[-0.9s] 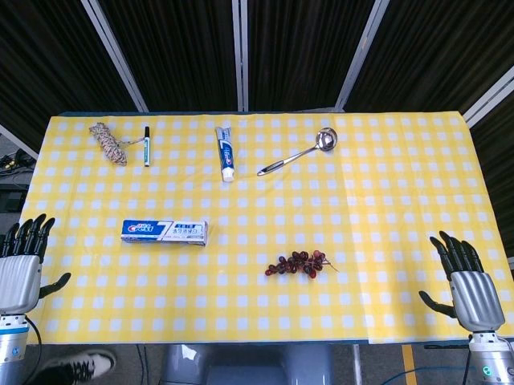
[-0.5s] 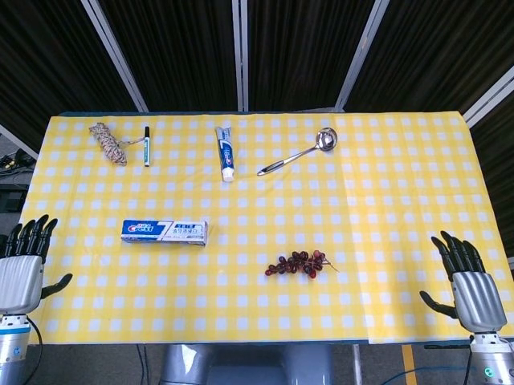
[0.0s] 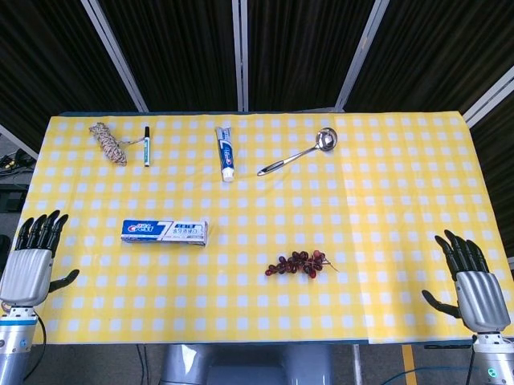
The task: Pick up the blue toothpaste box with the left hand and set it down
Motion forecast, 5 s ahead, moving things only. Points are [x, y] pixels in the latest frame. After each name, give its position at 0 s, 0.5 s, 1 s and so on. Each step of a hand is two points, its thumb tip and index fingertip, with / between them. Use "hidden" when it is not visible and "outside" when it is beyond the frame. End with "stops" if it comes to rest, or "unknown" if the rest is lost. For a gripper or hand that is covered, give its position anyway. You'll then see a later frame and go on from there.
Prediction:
blue and white toothpaste box: [165, 232] [165, 232] [165, 232] [165, 232] [164, 230] [155, 215] [138, 184] [129, 145] [127, 141] [140, 174] [179, 218]
blue and white toothpaste tube: hidden hidden hidden hidden hidden hidden hidden [169, 161] [274, 190] [278, 187] [275, 184]
left robot hand: [78, 270]/[67, 215] [104, 253]/[109, 205] [130, 245]/[140, 204] [150, 250]/[161, 213] [155, 245]/[164, 217] [146, 232]/[156, 201] [132, 201]/[145, 168] [127, 168]/[145, 140] [128, 165]/[146, 137] [135, 191]/[148, 160] [159, 229]/[167, 197]
right robot hand: [423, 291]/[435, 236] [424, 290]/[438, 234] [427, 287]/[443, 233] [430, 287]/[447, 231] [430, 287]/[447, 231] [430, 287]/[447, 231] [431, 287]/[449, 231] stops

